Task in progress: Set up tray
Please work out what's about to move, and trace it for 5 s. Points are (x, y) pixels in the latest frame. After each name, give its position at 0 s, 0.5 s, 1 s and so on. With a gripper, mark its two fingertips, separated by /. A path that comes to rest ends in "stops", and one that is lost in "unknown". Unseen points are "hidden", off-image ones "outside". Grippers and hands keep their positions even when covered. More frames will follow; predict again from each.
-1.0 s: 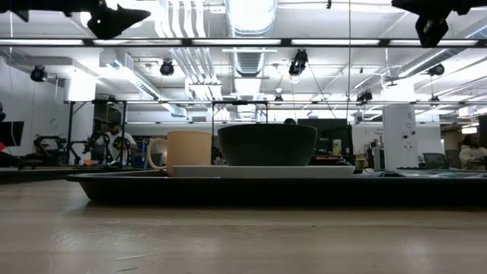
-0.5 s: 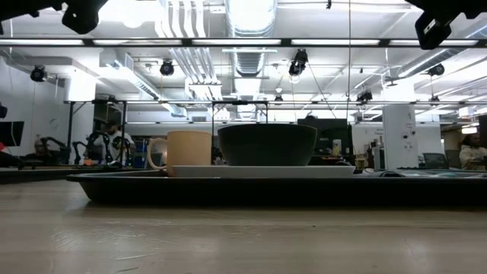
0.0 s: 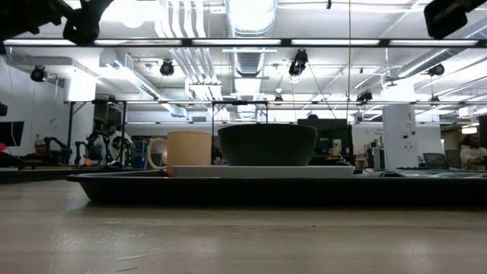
robot's left gripper: (124, 6)/outside (131, 23)/outside (125, 17)/outside (116, 24)/outside (117, 52)/(84, 17) (116, 72)/(84, 39) (120, 126)/(98, 102) (125, 122)/(106, 102) (128, 122)/(114, 104) stops
robot's right gripper: outside outside outside outside (469, 12)/(459, 19) (427, 51)/(421, 55) (405, 92)/(403, 95) (406, 107)/(405, 111) stops

